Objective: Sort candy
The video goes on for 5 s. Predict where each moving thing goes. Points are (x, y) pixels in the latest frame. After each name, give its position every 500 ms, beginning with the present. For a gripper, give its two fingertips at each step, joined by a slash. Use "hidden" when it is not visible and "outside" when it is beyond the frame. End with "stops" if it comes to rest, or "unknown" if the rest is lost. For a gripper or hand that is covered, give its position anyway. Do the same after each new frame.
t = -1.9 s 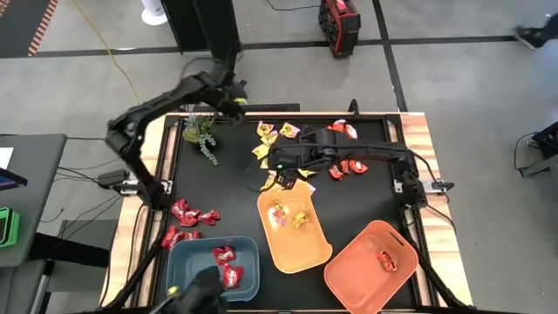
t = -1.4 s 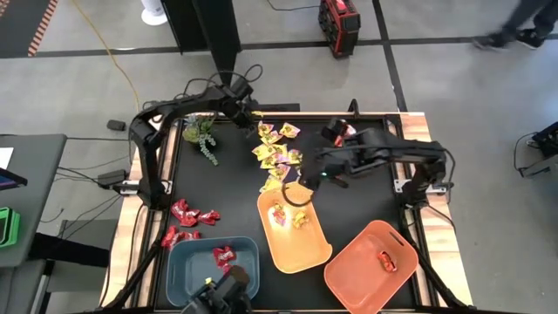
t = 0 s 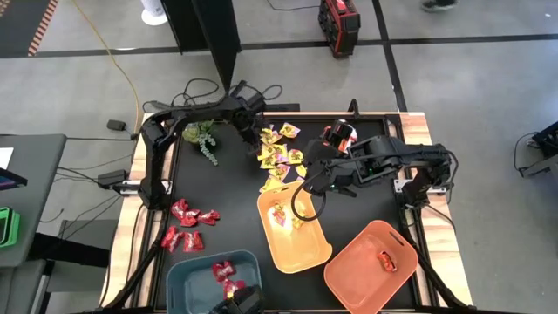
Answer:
robot's left gripper: (259, 145)/(261, 155) (256, 139)/(258, 150) (255, 120)/(257, 130) (255, 98)/(258, 108) (259, 119)/(267, 122) (258, 120)/(267, 124) (258, 126)/(266, 131) (262, 129)/(269, 132) (265, 128)/(268, 130) (267, 128)/(267, 128) (266, 119)/(266, 119)
robot's right gripper: (305, 160)/(316, 136) (304, 160)/(315, 136) (304, 155)/(316, 132) (303, 124)/(319, 108) (294, 122)/(308, 107) (293, 120)/(306, 105) stops

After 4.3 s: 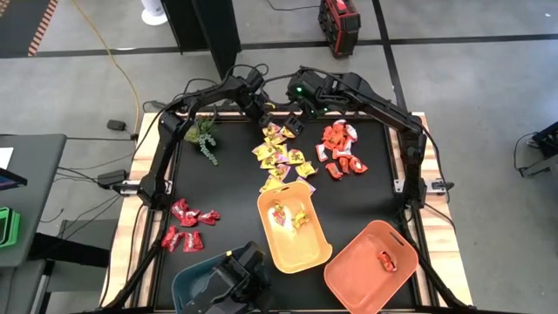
yellow wrapped candy: (271, 129) (270, 126) (268, 124) (271, 168) (274, 205) (274, 215) stops
robot's left gripper: (267, 128)/(268, 128) (266, 126)/(266, 126) (263, 117)/(263, 117) (271, 169)/(271, 169) (275, 195)/(271, 204) (249, 141)/(252, 153) (196, 170)/(201, 179) (198, 198)/(199, 209) (206, 210)/(205, 224) (206, 207)/(207, 222) (204, 211)/(204, 214)
robot's right gripper: (290, 118)/(303, 102) (290, 118)/(303, 102) (290, 118)/(302, 101) (302, 107)/(314, 88) (306, 115)/(318, 94) (304, 120)/(314, 99) (307, 132)/(315, 109) stops

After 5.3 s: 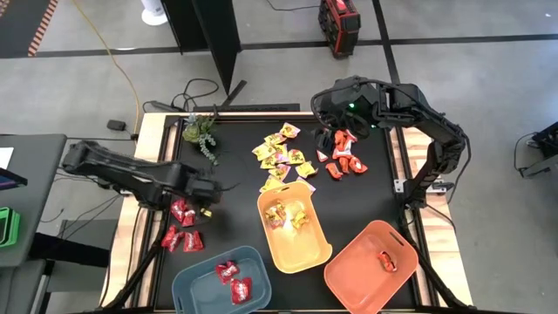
red wrapped candy: hidden (209, 236) (214, 269) (218, 280) (221, 292) (223, 301) stops
robot's left gripper: (207, 201)/(207, 203) (208, 243)/(207, 245) (210, 271)/(207, 276) (218, 260)/(212, 277) (229, 229)/(228, 246) (226, 182)/(230, 198) (231, 169)/(233, 183) (231, 147)/(233, 159) (239, 138)/(240, 150) stops
robot's right gripper: (305, 131)/(313, 107) (304, 130)/(313, 107) (302, 128)/(312, 106) (302, 136)/(310, 113) (302, 125)/(314, 104) (298, 110)/(311, 93) (297, 110)/(309, 96) (307, 101)/(321, 91) (326, 118)/(341, 110) (339, 126)/(353, 120) (337, 132)/(350, 125)

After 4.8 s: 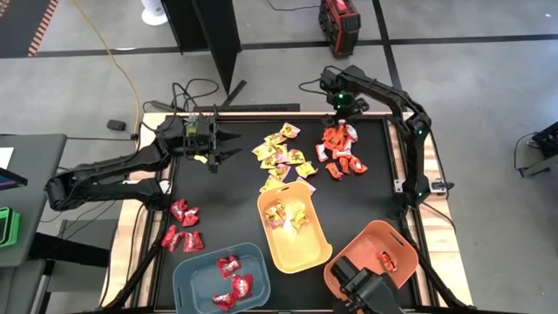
orange wrapped candy: (334, 171) (334, 171) (334, 171) (334, 171) (335, 172) hidden hidden hidden hidden hidden (376, 270)
robot's left gripper: (242, 136)/(243, 148) (242, 135)/(243, 148) (243, 138)/(243, 151) (241, 135)/(243, 148) (241, 135)/(243, 148) (241, 136)/(243, 148) (244, 136)/(246, 149) (250, 130)/(254, 139) (247, 131)/(252, 141) (235, 137)/(240, 149) (202, 167)/(209, 176)
robot's right gripper: (337, 130)/(351, 124) (340, 137)/(352, 131) (334, 161)/(344, 151) (334, 178)/(344, 167) (332, 179)/(337, 173) (330, 170)/(330, 170) (347, 200)/(347, 200) (378, 244)/(379, 243) (369, 261)/(376, 248) (340, 219)/(346, 200) (326, 167)/(335, 150)

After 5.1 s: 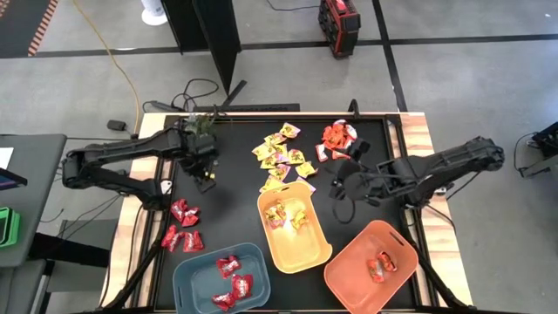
red wrapped candy: (179, 208) (179, 208) (178, 210) (178, 211) (178, 211) (199, 203) (210, 207) (212, 220) hidden (205, 202) (207, 203)
red wrapped candy: (190, 217) (190, 217) (190, 217) (190, 216) (189, 216) (208, 200) (220, 201) (221, 212) (217, 204) stops
robot's left gripper: (199, 171)/(205, 181) (192, 192)/(197, 201) (184, 205)/(189, 213) (183, 210)/(188, 216) (184, 212)/(184, 213) (207, 198)/(207, 198) (217, 204)/(217, 204) (219, 205)/(219, 205) (215, 199)/(215, 199) (212, 195)/(215, 202) (204, 195)/(208, 203)
robot's right gripper: (324, 165)/(333, 148) (319, 154)/(328, 138) (319, 149)/(328, 132) stops

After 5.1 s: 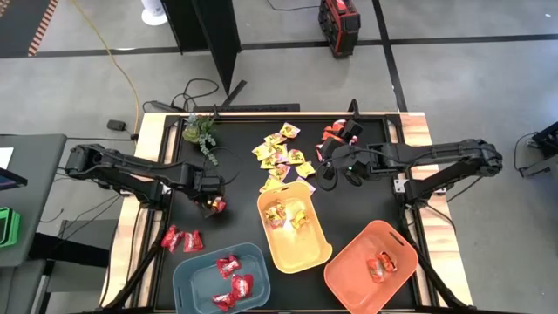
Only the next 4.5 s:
red wrapped candy: (208, 203) (209, 203) (216, 224) (226, 250) (233, 272) stops
red wrapped candy: (217, 204) (217, 204) (217, 204) (217, 204) (217, 204) hidden (217, 204) (219, 205) (220, 206) (220, 245)
robot's left gripper: (203, 194)/(207, 202) (203, 196)/(204, 196) (212, 222)/(212, 222) (221, 259)/(221, 260) (222, 257)/(220, 267) (219, 201)/(222, 210) (215, 197)/(219, 209) (215, 197)/(218, 205) (219, 203)/(219, 204) (215, 253)/(214, 254)
robot's right gripper: (317, 146)/(327, 130) (317, 146)/(326, 129) (317, 146)/(327, 129) (318, 143)/(328, 127) (318, 145)/(328, 129) (319, 141)/(329, 125) (318, 139)/(329, 123) (318, 138)/(329, 122) stops

